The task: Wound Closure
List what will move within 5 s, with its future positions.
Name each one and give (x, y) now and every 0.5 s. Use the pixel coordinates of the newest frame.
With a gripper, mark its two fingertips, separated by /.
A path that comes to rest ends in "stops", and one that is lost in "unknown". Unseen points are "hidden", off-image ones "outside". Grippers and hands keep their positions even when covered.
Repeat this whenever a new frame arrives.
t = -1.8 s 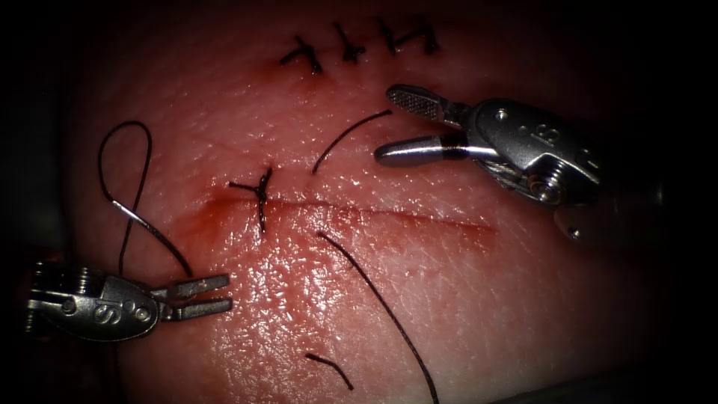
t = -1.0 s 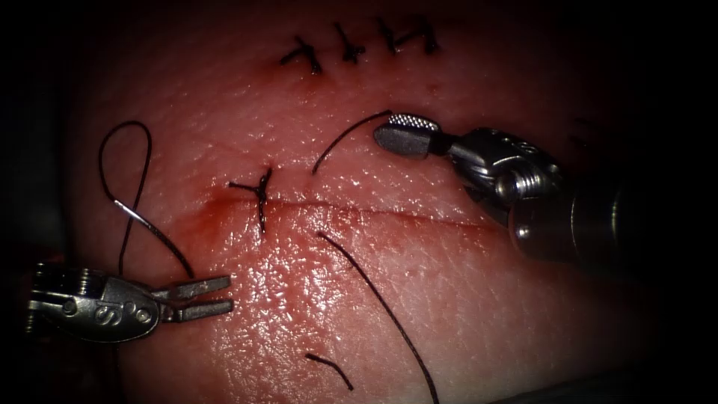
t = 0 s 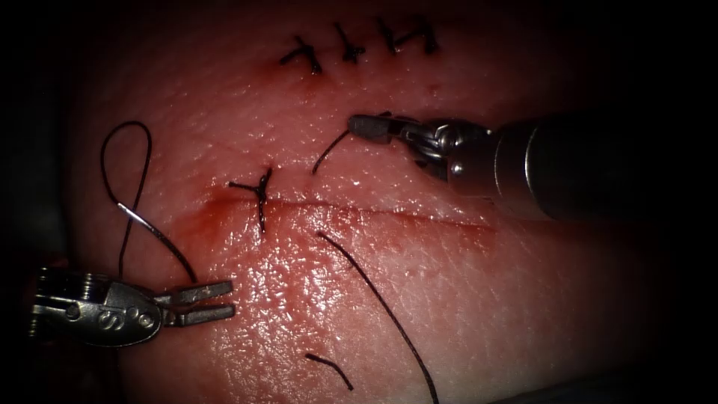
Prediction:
curved suture needle: (162, 238) (144, 240) (144, 240) (145, 241) (145, 241) (148, 238) (150, 235) (145, 222) (138, 208) (126, 146) (120, 92)
black suture thread: (344, 134) (340, 132) (333, 129) (317, 91) (321, 101) (317, 107) (314, 112) (321, 112) stops
left gripper: (231, 286)/(233, 311) (211, 288)/(214, 313) (211, 288)/(213, 313) (213, 290)/(215, 313) (213, 290)/(217, 313) (216, 284)/(219, 307) (217, 277)/(221, 301) (212, 264)/(216, 288) (206, 249)/(210, 274) (194, 190)/(196, 214) (187, 122)/(191, 146)
right gripper: (355, 120)/(348, 123) (324, 121)/(321, 123) (316, 128)/(313, 126) (300, 67)/(297, 71) (303, 76)/(300, 81) (295, 96)/(292, 105) (289, 111)/(286, 122) (332, 76)/(315, 107) (377, 58)/(350, 109) (401, 102)/(374, 154) (407, 135)/(381, 190)

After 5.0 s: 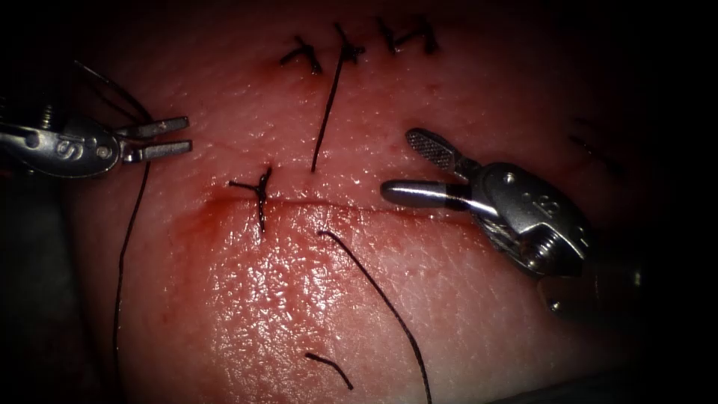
curved suture needle: (120, 92) (116, 99) (112, 105) (104, 129) (104, 158) (96, 181) (85, 203) (76, 213) hidden hidden hidden
left gripper: (187, 122)/(191, 146) (184, 102)/(202, 161) (181, 81)/(213, 176) (176, 101)/(198, 209) (149, 153)/(160, 266) (114, 183)/(122, 295) (79, 205)/(85, 316) (53, 209)/(64, 315) (118, 164)/(128, 272) (174, 137)/(180, 246) (197, 180)/(190, 286)
right gripper: (407, 135)/(381, 190) (411, 153)/(386, 210) (415, 171)/(390, 231) (412, 169)/(388, 226) (403, 171)/(381, 223) (396, 175)/(377, 218) (389, 179)/(375, 214) (380, 182)/(368, 210) (378, 182)/(366, 210) (380, 177)/(367, 208) (396, 143)/(380, 189)

